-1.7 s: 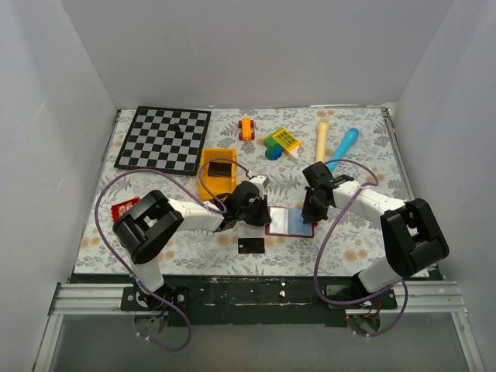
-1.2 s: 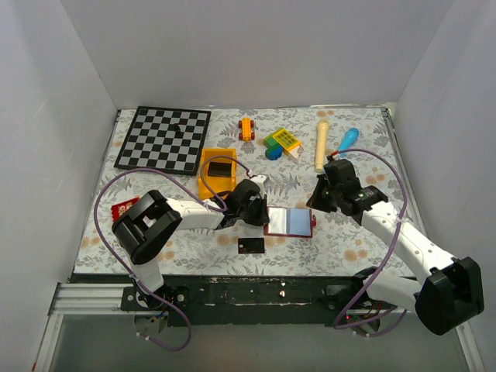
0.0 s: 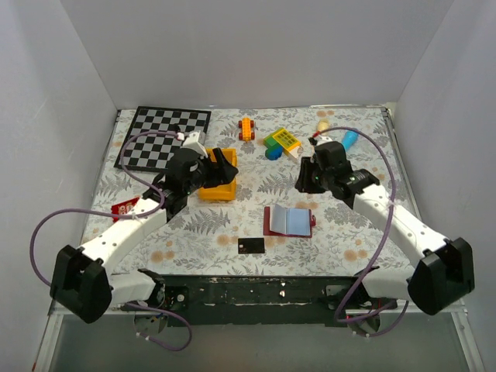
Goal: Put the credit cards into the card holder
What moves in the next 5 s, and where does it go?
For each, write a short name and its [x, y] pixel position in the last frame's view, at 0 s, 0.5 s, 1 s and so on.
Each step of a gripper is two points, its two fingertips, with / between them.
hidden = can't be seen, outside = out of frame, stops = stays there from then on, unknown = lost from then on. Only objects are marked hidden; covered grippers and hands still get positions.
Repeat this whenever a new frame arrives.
robot's left gripper: [219, 173]/[237, 169] [164, 186]/[183, 169] [148, 197]/[160, 175] [150, 194]/[164, 175] [156, 197]/[170, 179] [157, 195]/[170, 178] [158, 195]/[171, 178] [176, 203]/[191, 189] stops
robot's right gripper: [295, 185]/[302, 185] [230, 152]/[236, 146] [214, 173]/[217, 164] [219, 170]/[224, 163] [258, 138]/[263, 137] [268, 133]/[278, 136] [264, 135]/[277, 143] [244, 231]/[260, 218] [248, 246]/[260, 229] [235, 224]/[252, 211] [208, 174]/[225, 175]

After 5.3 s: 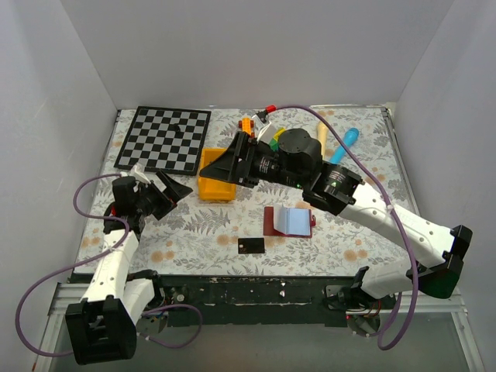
robot's left gripper: [176, 204]/[191, 189] [175, 200]/[190, 185] [175, 199]/[190, 184] [175, 199]/[190, 184] [176, 199]/[190, 184] [175, 198]/[190, 183] [175, 198]/[190, 184] [189, 200]/[206, 189] [194, 199]/[211, 189] [198, 213]/[215, 202] [198, 214]/[215, 202]
robot's right gripper: [200, 171]/[216, 176] [200, 166]/[215, 171] [202, 164]/[217, 169] [204, 166]/[211, 168] [200, 165]/[213, 168] [205, 166]/[212, 167] [206, 169]/[220, 170] [236, 185]/[258, 174] [261, 209]/[262, 208] [249, 229]/[249, 229] [255, 230]/[255, 230]

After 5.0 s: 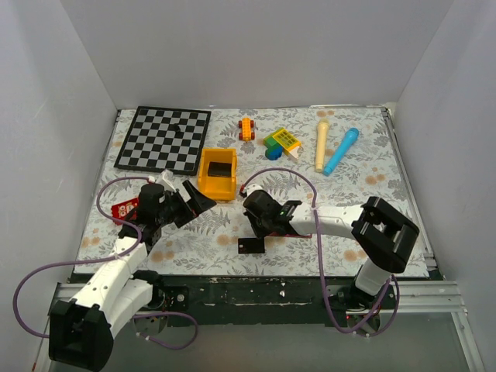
black credit card: [251, 246] [250, 247] [246, 250] [245, 252] [242, 259] [241, 260] [241, 261] [240, 261] [237, 264] hidden hidden
robot's left gripper: [199, 214]/[215, 202] [199, 214]/[216, 202] [200, 214]/[217, 202] [200, 211]/[216, 198] [200, 211]/[215, 198] [200, 211]/[216, 198] [200, 211]/[216, 198] [200, 211]/[216, 198] [200, 211]/[216, 198] [195, 209]/[208, 194] [174, 205]/[185, 187]
robot's right gripper: [256, 230]/[256, 230] [260, 235]/[260, 235] [256, 244]/[256, 244] [250, 240]/[250, 240] [246, 250]/[246, 250] [244, 253]/[244, 253] [249, 249]/[249, 249] [245, 253]/[245, 253] [242, 258]/[242, 258] [235, 259]/[252, 244] [229, 277]/[243, 256]

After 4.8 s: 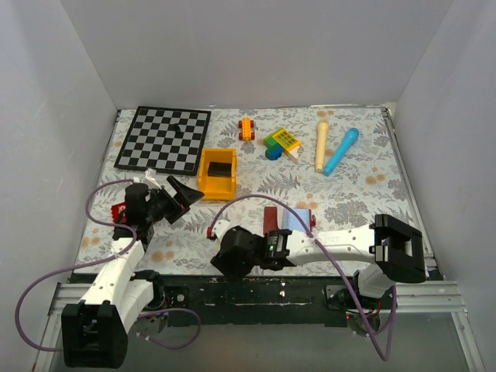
robot's left gripper: [189, 207]/[202, 193] [171, 204]/[179, 186] [171, 204]/[180, 187] [173, 205]/[181, 188] stops
robot's right gripper: [227, 274]/[242, 253] [226, 278]/[237, 257] [228, 280]/[237, 262] [231, 277]/[236, 266] [234, 272]/[236, 268] [232, 277]/[244, 258] [229, 282]/[239, 260] [228, 279]/[237, 260] [231, 276]/[242, 256] [232, 275]/[239, 261] [234, 272]/[239, 264]

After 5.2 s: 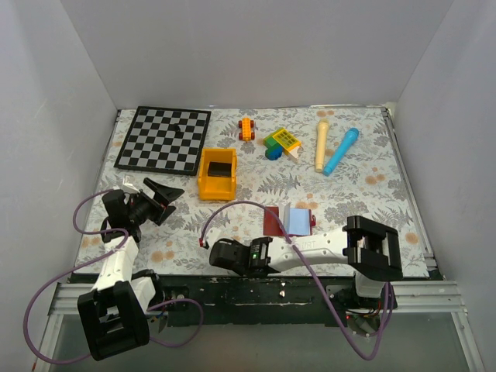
robot's left gripper: [175, 207]/[183, 190] [175, 208]/[183, 191] [174, 207]/[183, 191] [197, 187]/[212, 177] [213, 182]/[229, 174] [221, 178]/[237, 173] [246, 184]/[252, 183] [270, 200]/[271, 200] [272, 215]/[273, 215] [272, 219]/[273, 219] [271, 221]/[272, 221]
robot's right gripper: [237, 261]/[238, 258] [241, 250]/[241, 250] [247, 244]/[247, 244] [282, 199]/[282, 199] [310, 212]/[310, 212] [294, 216]/[294, 216] [284, 215]/[284, 215] [285, 216]/[285, 216] [286, 216]/[286, 216] [287, 217]/[287, 217] [297, 218]/[297, 218]

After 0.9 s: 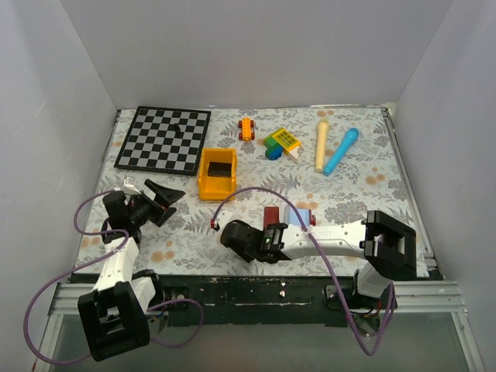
robot's left gripper: [175, 208]/[183, 192] [182, 191]/[195, 179] [211, 184]/[227, 175] [217, 179]/[234, 173] [239, 180]/[249, 179] [265, 195]/[266, 195] [273, 213]/[274, 213] [273, 218]/[274, 218] [271, 221]/[272, 221] stops
robot's right gripper: [243, 247]/[243, 247] [267, 209]/[267, 209] [310, 209]/[310, 209] [298, 216]/[298, 216] [284, 215]/[284, 215] [285, 216]/[285, 216] [286, 216]/[286, 216] [286, 216]/[286, 216] [295, 217]/[295, 217] stops

